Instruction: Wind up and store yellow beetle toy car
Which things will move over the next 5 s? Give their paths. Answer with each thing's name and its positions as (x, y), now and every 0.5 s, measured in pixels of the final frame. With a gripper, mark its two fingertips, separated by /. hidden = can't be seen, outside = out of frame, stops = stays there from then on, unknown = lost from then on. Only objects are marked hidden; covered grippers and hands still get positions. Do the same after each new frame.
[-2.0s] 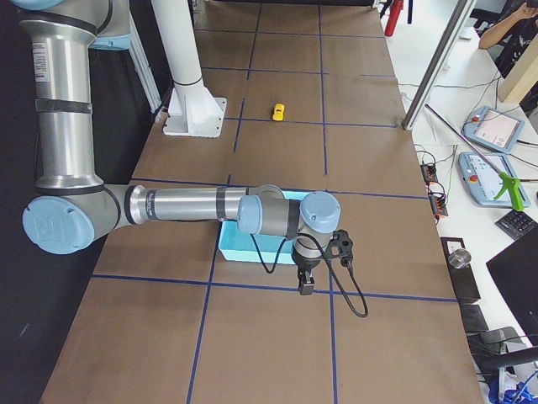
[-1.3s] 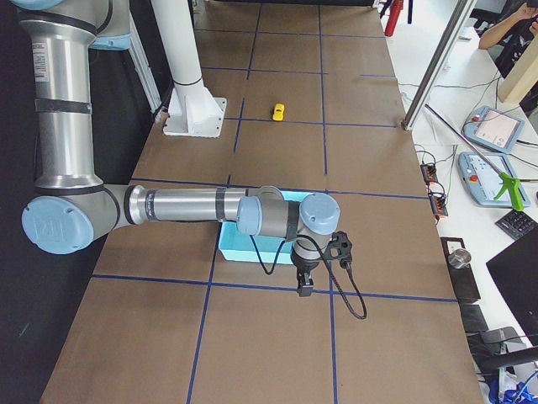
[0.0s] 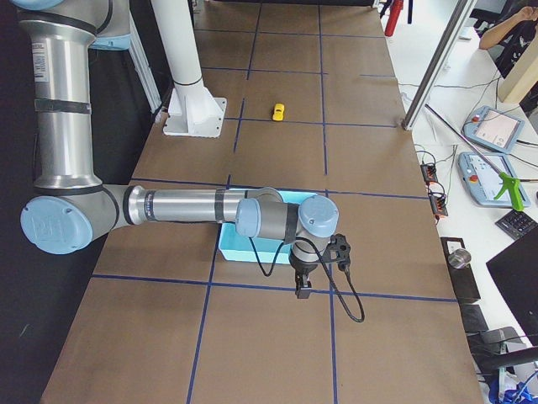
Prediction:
robot's left gripper: outside outside/(293, 2) (305, 5)/(295, 13) (303, 29)/(289, 36) (290, 53)/(273, 57) (290, 74)/(272, 76) (292, 92)/(274, 92) (292, 101)/(274, 101) (286, 106)/(268, 105) (286, 111)/(268, 111) (288, 116)/(270, 115)

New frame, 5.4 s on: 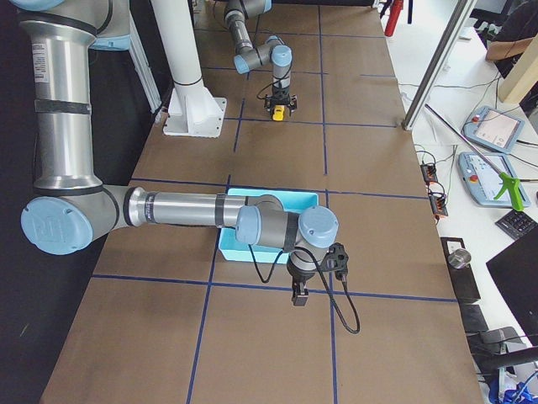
yellow beetle toy car: (278, 112) (278, 112) (277, 111) (277, 111) (279, 110) (282, 109) (285, 108) (287, 100) (288, 93) (288, 96) (275, 137)
robot's left gripper: (288, 117)/(270, 116) (286, 118)/(270, 117) (281, 119)/(270, 118) (280, 118)/(270, 117) (283, 118)/(273, 117) (287, 117)/(277, 116) (289, 115)/(279, 115) (292, 108)/(282, 108) (292, 102)/(283, 101) (295, 92)/(283, 92) (301, 84)/(285, 84)

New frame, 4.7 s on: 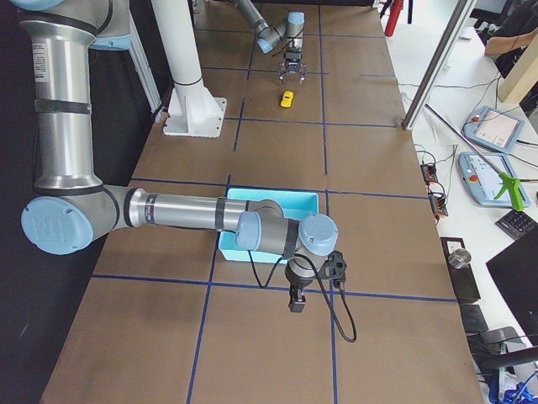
yellow beetle toy car: (287, 99) (267, 162) (258, 184) (255, 186) hidden hidden hidden (255, 186) stops
robot's left gripper: (297, 88)/(283, 87) (303, 81)/(287, 81) (309, 69)/(293, 68) (308, 54)/(293, 55) (313, 38)/(301, 41) (320, 17)/(311, 22) (320, 3)/(313, 12) outside/(306, 5) outside/(301, 2) outside/(298, 0) outside
robot's right gripper: (291, 274)/(292, 305) (291, 275)/(292, 305) (291, 275)/(292, 305) (291, 274)/(292, 305) (291, 274)/(292, 304) (295, 268)/(297, 299) (301, 239)/(307, 267) (293, 186)/(309, 205) (266, 157)/(286, 167) (249, 163)/(271, 164) (248, 174)/(269, 171)

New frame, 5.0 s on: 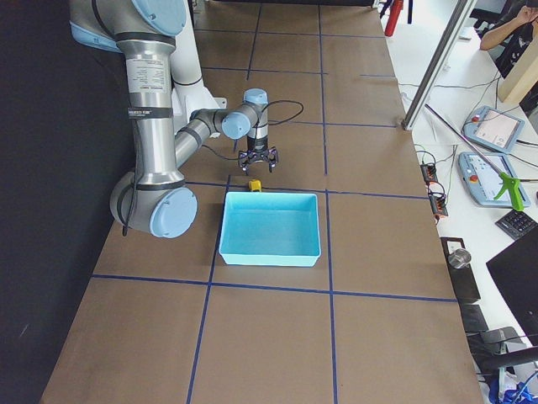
yellow beetle toy car: (255, 186) (255, 186) (255, 186) (255, 186) (255, 184) (256, 187) (260, 202) (264, 217) (268, 229) (269, 235) (271, 234)
robot's right gripper: (248, 174)/(269, 172) (247, 182)/(268, 179) (246, 188)/(267, 185) (245, 194)/(266, 191) (247, 196)/(259, 194) (252, 183)/(264, 182) (263, 202)/(277, 202) (263, 231)/(277, 232) (260, 230)/(274, 231) (262, 238)/(275, 239) (265, 233)/(278, 234)

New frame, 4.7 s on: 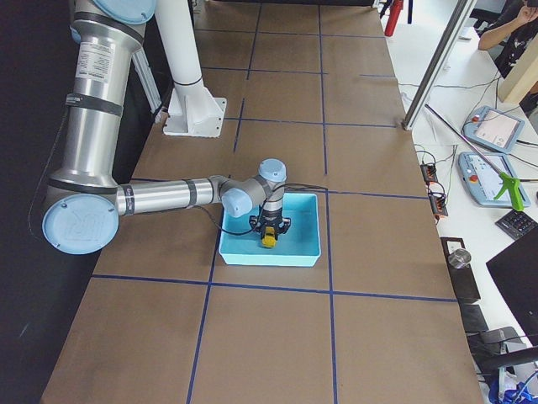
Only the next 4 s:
robot's right gripper: (263, 237)/(275, 238) (264, 233)/(279, 233) (257, 229)/(281, 232) (254, 227)/(280, 236) (257, 248)/(276, 270) (262, 271)/(264, 302) (269, 269)/(261, 299) (273, 267)/(267, 297) (274, 259)/(269, 290)

